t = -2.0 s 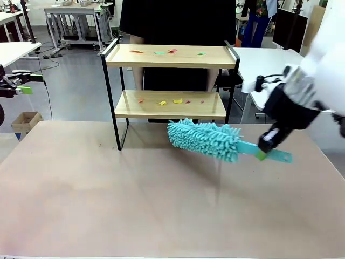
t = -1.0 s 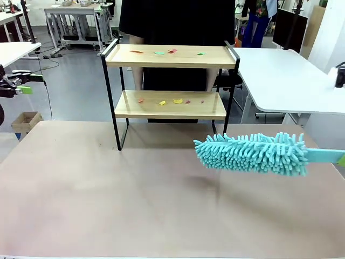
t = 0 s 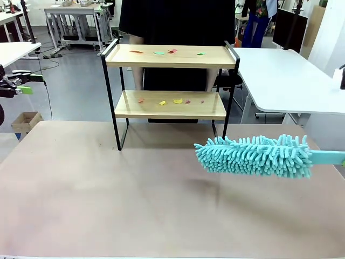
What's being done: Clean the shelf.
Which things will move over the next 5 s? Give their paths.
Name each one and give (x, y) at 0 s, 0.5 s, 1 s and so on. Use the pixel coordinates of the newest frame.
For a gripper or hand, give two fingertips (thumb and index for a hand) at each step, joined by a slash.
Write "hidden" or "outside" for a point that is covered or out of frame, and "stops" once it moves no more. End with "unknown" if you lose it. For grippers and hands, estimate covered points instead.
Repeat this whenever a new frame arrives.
turquoise microfiber duster: (274, 156) (274, 156) (274, 156) (274, 156) (274, 156) (254, 147) (222, 130) (190, 113) (174, 106) (174, 108) (147, 96)
hand on the right: outside outside (186, 76)/(187, 83) (183, 83)/(185, 91) (182, 86)/(184, 94) (187, 83)/(189, 90) (194, 77)/(196, 83) (201, 72)/(203, 76) outside outside outside
robot's right gripper: outside outside outside outside outside outside (310, 148)/(309, 151) (239, 131)/(236, 133) (212, 127)/(208, 128) (212, 130)/(208, 131) (173, 115)/(169, 116)

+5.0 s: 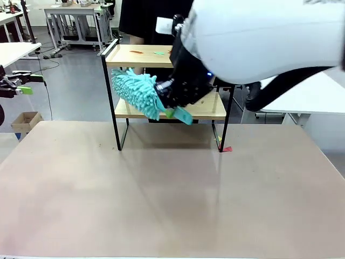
turquoise microfiber duster: (147, 96) (146, 95) (144, 95) (138, 95) (132, 96) (132, 99) (134, 100) (154, 99) (186, 102) (213, 102) (218, 100)
yellow paper scrap: hidden hidden hidden hidden hidden hidden (162, 103) hidden (216, 103) (232, 113) (242, 147)
yellow paper scrap: hidden hidden hidden hidden (178, 101) (178, 101) (178, 101) (178, 101) hidden (242, 107) (242, 140)
magenta paper scrap: hidden hidden hidden hidden (188, 102) (188, 102) (188, 102) hidden hidden (230, 123) (226, 140)
tiny red paper scrap: (202, 101) hidden hidden hidden (202, 101) (202, 101) (202, 101) (202, 101) hidden hidden (244, 144)
robot's right gripper: (173, 115)/(169, 116) (155, 114)/(150, 114) (140, 111)/(136, 111) (125, 107)/(120, 106) (125, 112)/(121, 111) (125, 116)/(122, 116) (128, 116)/(124, 116) (150, 114)/(147, 114) (188, 119)/(184, 118) (223, 121)/(219, 120) (224, 120)/(220, 119)

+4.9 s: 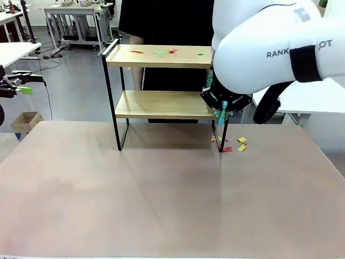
turquoise microfiber duster: (218, 101) (217, 98) (201, 97) (189, 106) (208, 141) (244, 171) (252, 173) (260, 175) stops
hand on the right: outside outside outside outside outside outside outside outside outside (195, 26)/(194, 33) (182, 39)/(183, 46)
robot's right gripper: (223, 118)/(219, 118) (219, 115)/(215, 114) (220, 114)/(216, 113) (221, 119)/(218, 119) (253, 146)/(251, 147) (305, 177)/(304, 179) (325, 180)/(324, 183) stops

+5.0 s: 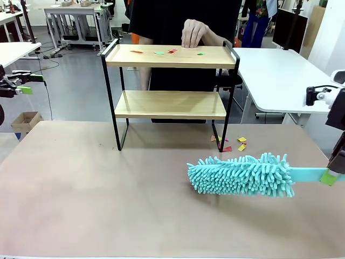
turquoise microfiber duster: (260, 175) (260, 175) (248, 159) (220, 119) (182, 64) (143, 9) (143, 7) (143, 4) (141, 10) (132, 19) (122, 25)
robot's right gripper: (325, 181)/(324, 183) (325, 181)/(324, 183) (322, 178)/(321, 180) (286, 127)/(285, 129) (231, 62)/(229, 61) (173, 22)/(169, 19) (166, 18)/(161, 15) (165, 17)/(160, 14) (147, 19)/(142, 16) (133, 26)/(128, 25) (118, 29)/(113, 28)

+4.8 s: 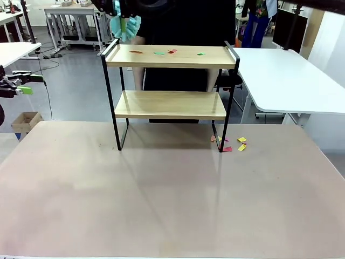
turquoise microfiber duster: (124, 23) (118, 30) (116, 37) (116, 43) (117, 45) (142, 47) (167, 50) (204, 55) (229, 53) (241, 46) (235, 36)
long orange paper scrap: (136, 52) (136, 52) (137, 52) (138, 52) (139, 52) (160, 53) (182, 53) hidden hidden (250, 116) (246, 127)
green paper scrap: (159, 53) (159, 53) (159, 53) (159, 53) (159, 53) (172, 55) (185, 57) hidden hidden (219, 109) (219, 109)
red paper scrap: (172, 51) (172, 51) (172, 51) (172, 51) (172, 51) (180, 52) (187, 52) hidden hidden (221, 52) (221, 52)
green paper scrap: (201, 53) (201, 53) (201, 53) (201, 53) (201, 53) (201, 53) (201, 53) hidden hidden (197, 103) (197, 103)
robot's right gripper: (123, 29)/(118, 28) (114, 33)/(109, 32) (113, 50)/(108, 49) (112, 52)/(107, 52) (113, 54)/(108, 53) (130, 57)/(126, 56) (163, 63)/(159, 62) (201, 75)/(197, 74) (230, 76)/(225, 75) (238, 63)/(233, 62) (235, 64)/(230, 63)

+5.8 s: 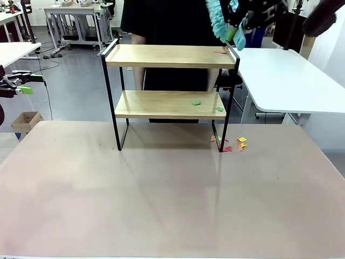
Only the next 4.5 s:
turquoise microfiber duster: (225, 21) (191, 37) (191, 78) (216, 135) (228, 161) (232, 167) (234, 170) (234, 168) (229, 155) (218, 137)
robot's right gripper: (234, 40)/(229, 39) (222, 48)/(218, 48) (237, 98)/(235, 99) (273, 147)/(271, 149) (295, 171)/(294, 173) (295, 171)/(295, 174) (295, 171)/(295, 174) (295, 171)/(295, 174) (294, 155)/(294, 157) (275, 138)/(276, 140)

